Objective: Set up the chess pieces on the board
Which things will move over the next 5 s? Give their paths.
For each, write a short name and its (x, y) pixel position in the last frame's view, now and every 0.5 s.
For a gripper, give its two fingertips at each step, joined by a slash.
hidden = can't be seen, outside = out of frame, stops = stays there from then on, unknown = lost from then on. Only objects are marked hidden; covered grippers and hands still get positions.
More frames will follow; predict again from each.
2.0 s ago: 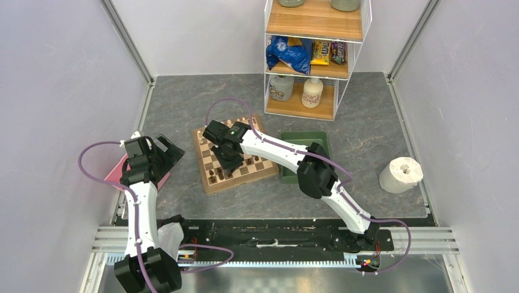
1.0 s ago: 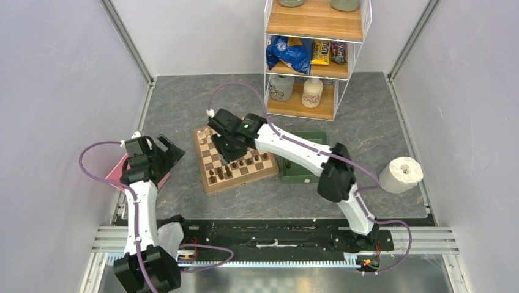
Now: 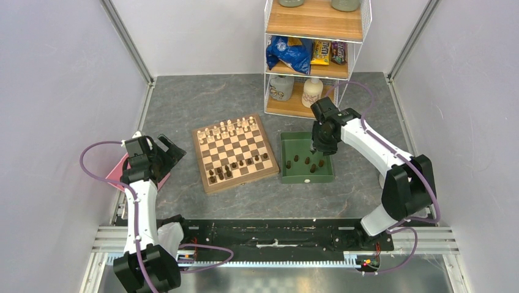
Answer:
dark chess piece: (313, 168) (313, 168) (313, 168) (302, 167) (282, 163) (263, 160) (245, 167) (238, 170) stops
robot's right gripper: (313, 152)/(323, 154) (311, 160)/(320, 161) (310, 165)/(318, 166) (311, 167)/(314, 168) (308, 159)/(310, 159) (281, 149)/(284, 149) (244, 169)/(246, 169) (237, 169)/(239, 168) stops

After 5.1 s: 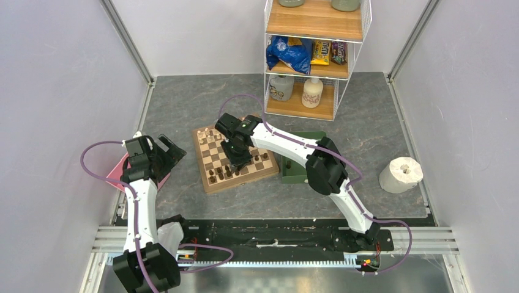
dark chess piece: (288, 164) (288, 164) (288, 164) (288, 164) (288, 164) (288, 164) (288, 164) (288, 164) (288, 159) (276, 156) (255, 165)
robot's right gripper: (233, 171)/(238, 170) (231, 172)/(238, 169) (230, 157)/(247, 151) (296, 148)/(310, 149) (301, 154)/(312, 155) (287, 159)/(297, 160) (286, 162)/(292, 162) (287, 163)/(291, 163) (289, 161)/(291, 161) (278, 147)/(280, 147) (253, 165)/(255, 164)

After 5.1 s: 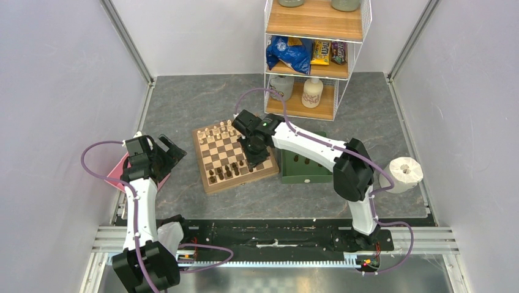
robot's right gripper: (251, 167)/(252, 166) (248, 170)/(249, 169) (245, 169)/(246, 168) (243, 168)/(245, 168) (242, 169)/(246, 167) (241, 167)/(247, 165) (249, 150)/(261, 147) (298, 146)/(310, 146) (303, 150)/(319, 152) (301, 148)/(322, 151) (303, 146)/(324, 149)

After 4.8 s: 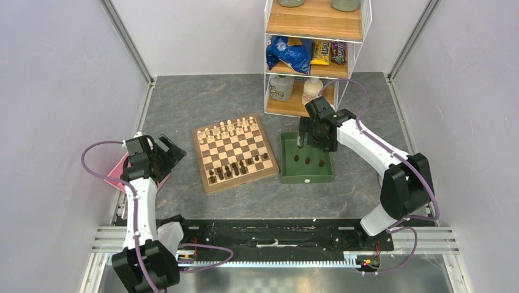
dark chess piece: (307, 160) (307, 160) (307, 160) (307, 160) (307, 160) (308, 159) (292, 149) (275, 153) (259, 162) (252, 167) (251, 167)
robot's right gripper: (301, 147)/(323, 150) (305, 150)/(318, 153) (308, 156)/(314, 157) (306, 158)/(312, 159) (306, 159)/(311, 159) (308, 159)/(309, 159) (293, 144)/(295, 144) (261, 162)/(262, 161) (253, 166)/(254, 166) stops

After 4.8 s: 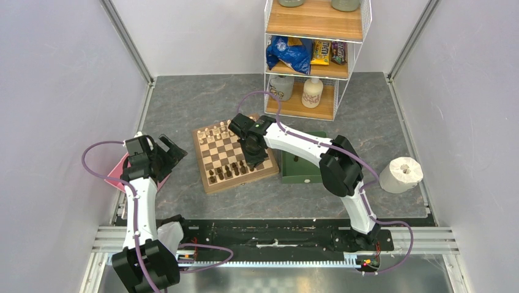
robot's right gripper: (252, 166)/(253, 166) (251, 167)/(254, 166) (251, 166)/(253, 166) (250, 166)/(253, 165) (248, 166)/(254, 164) (256, 148)/(270, 146) (313, 153)/(327, 156) (317, 157)/(329, 158) (316, 160)/(326, 160) (318, 162)/(325, 162) (319, 163)/(322, 163)

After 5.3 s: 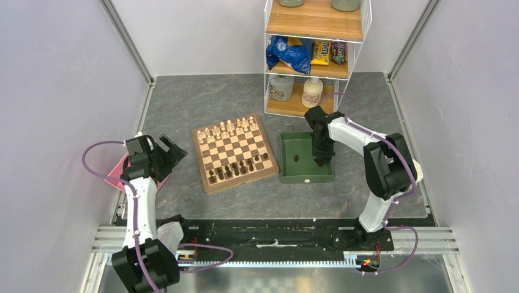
dark chess piece: (320, 163) (309, 151) (282, 157) (263, 163) stops
robot's right gripper: (319, 163)/(322, 163) (309, 151)/(312, 151) (278, 152)/(281, 152) (262, 164)/(265, 164) (259, 165)/(262, 165) (258, 165)/(261, 164) (259, 165)/(262, 164) (257, 165)/(262, 164) (257, 163)/(265, 161) (255, 153)/(270, 150) (288, 146)/(302, 147)

